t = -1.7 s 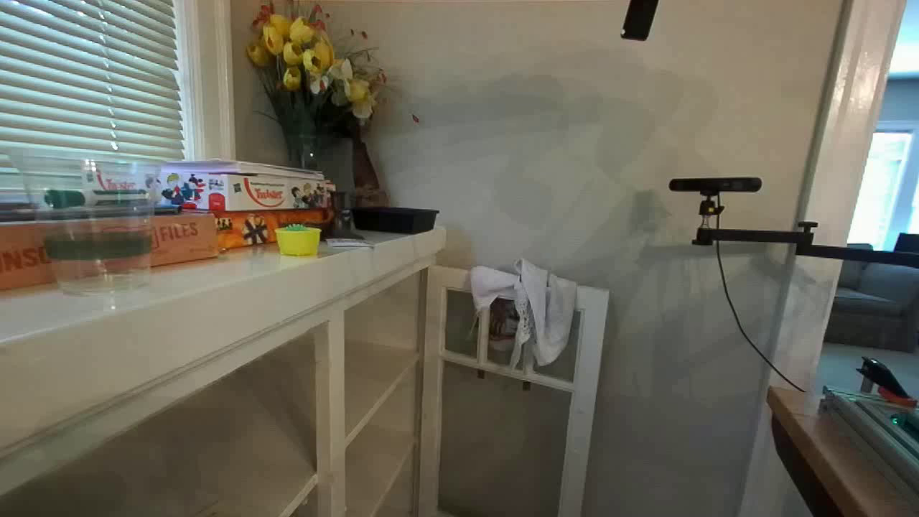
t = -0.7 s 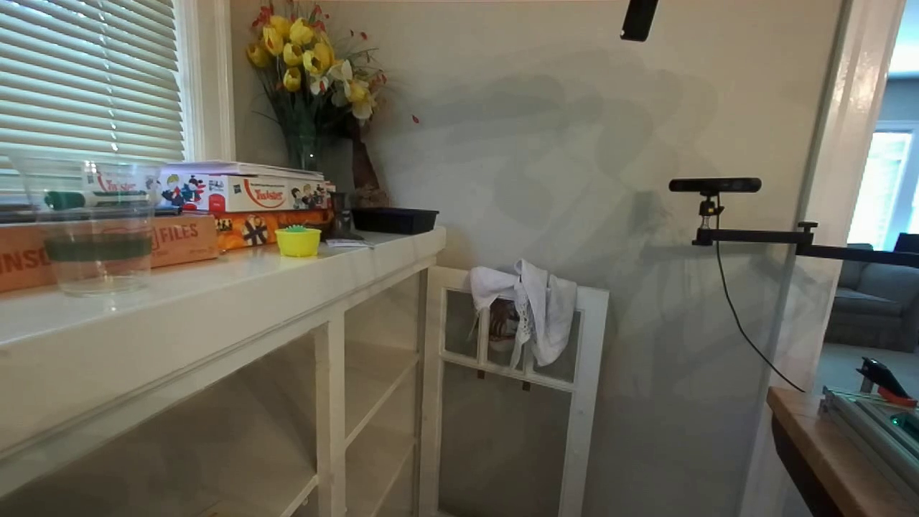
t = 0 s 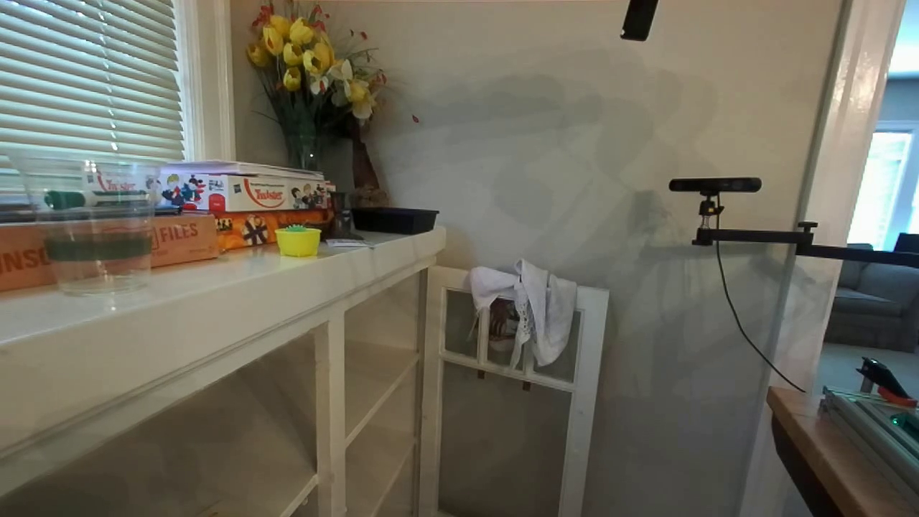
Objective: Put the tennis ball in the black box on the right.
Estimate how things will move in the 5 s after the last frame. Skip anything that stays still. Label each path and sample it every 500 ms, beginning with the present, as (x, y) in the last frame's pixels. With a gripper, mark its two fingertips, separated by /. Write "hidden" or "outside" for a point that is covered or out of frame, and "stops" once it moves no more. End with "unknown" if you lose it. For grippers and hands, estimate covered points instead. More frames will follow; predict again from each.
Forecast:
gripper: (630, 38)/outside (630, 38)/outside (630, 38)/outside (626, 37)/outside (511, 43)/outside (396, 50)/outside (266, 28)/outside (162, 32)/outside (145, 26)/outside (135, 58)/(70, 1) (35, 71)/outside

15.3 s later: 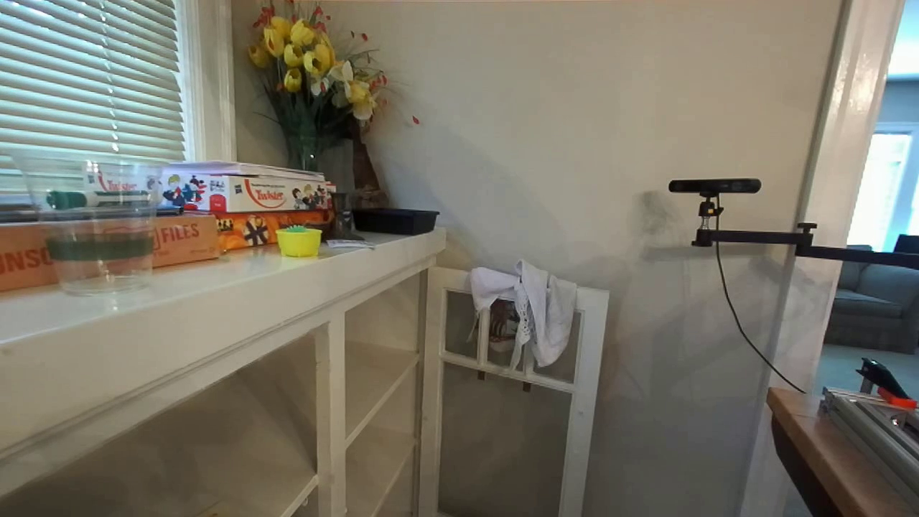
yellow-green tennis ball: hidden hidden (420, 4) (456, 35) (447, 49) (438, 63) (440, 98) (439, 106) (431, 127) (422, 153) (415, 177)
gripper: outside outside outside (474, 37)/(443, 31) (473, 42)/(443, 36) (454, 61)/(427, 53) (454, 99)/(431, 92) (453, 109)/(431, 102) (438, 131)/(418, 126) (430, 163)/(411, 160) (425, 177)/(408, 176)

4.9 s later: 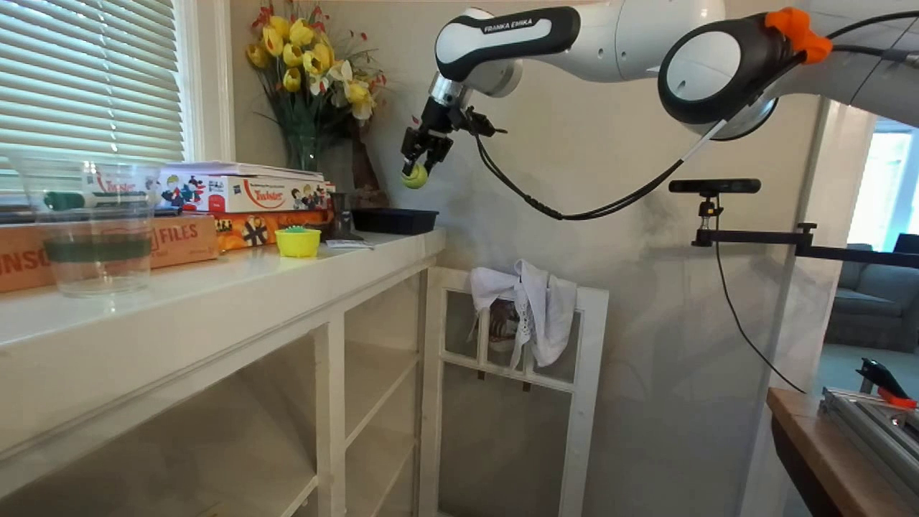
yellow-green tennis ball: (415, 175) (413, 190) (411, 205) (410, 214) stops
gripper: (424, 176)/(408, 174) (424, 190)/(409, 190) (418, 206)/(405, 208) (420, 154)/(400, 155) (439, 98)/(412, 86) (446, 87)/(409, 71) (447, 108)/(410, 95) (433, 149)/(394, 137) (419, 115)/(371, 91) (406, 96)/(351, 65) (400, 123)/(345, 96)

